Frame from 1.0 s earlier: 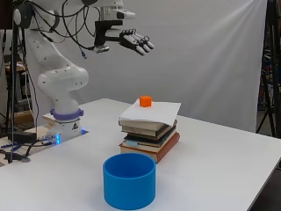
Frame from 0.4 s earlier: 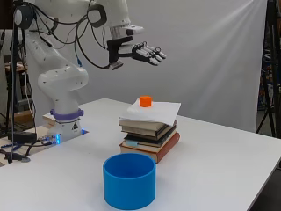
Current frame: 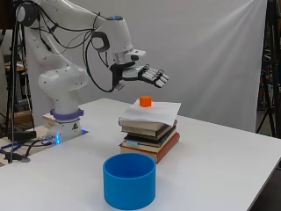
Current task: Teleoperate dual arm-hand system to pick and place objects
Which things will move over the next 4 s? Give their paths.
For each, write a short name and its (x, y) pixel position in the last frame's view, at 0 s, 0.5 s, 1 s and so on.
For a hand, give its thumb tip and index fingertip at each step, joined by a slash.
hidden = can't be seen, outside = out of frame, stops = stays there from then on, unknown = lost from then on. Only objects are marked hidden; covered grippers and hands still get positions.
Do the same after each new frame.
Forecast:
orange cube: (146, 101) (146, 101) (142, 95) (138, 105) (135, 115) (131, 124) (131, 146) (131, 168) (131, 181)
white sheet of paper: (151, 112) (151, 112) (141, 110) stops
five-fingered robot hand: (149, 80)/(168, 79) (145, 97)/(162, 96) (142, 94)/(158, 93) (140, 104)/(159, 103) (139, 113)/(160, 114) (137, 123)/(161, 124) (140, 96)/(159, 95) (142, 70)/(157, 65) (143, 54)/(156, 47)

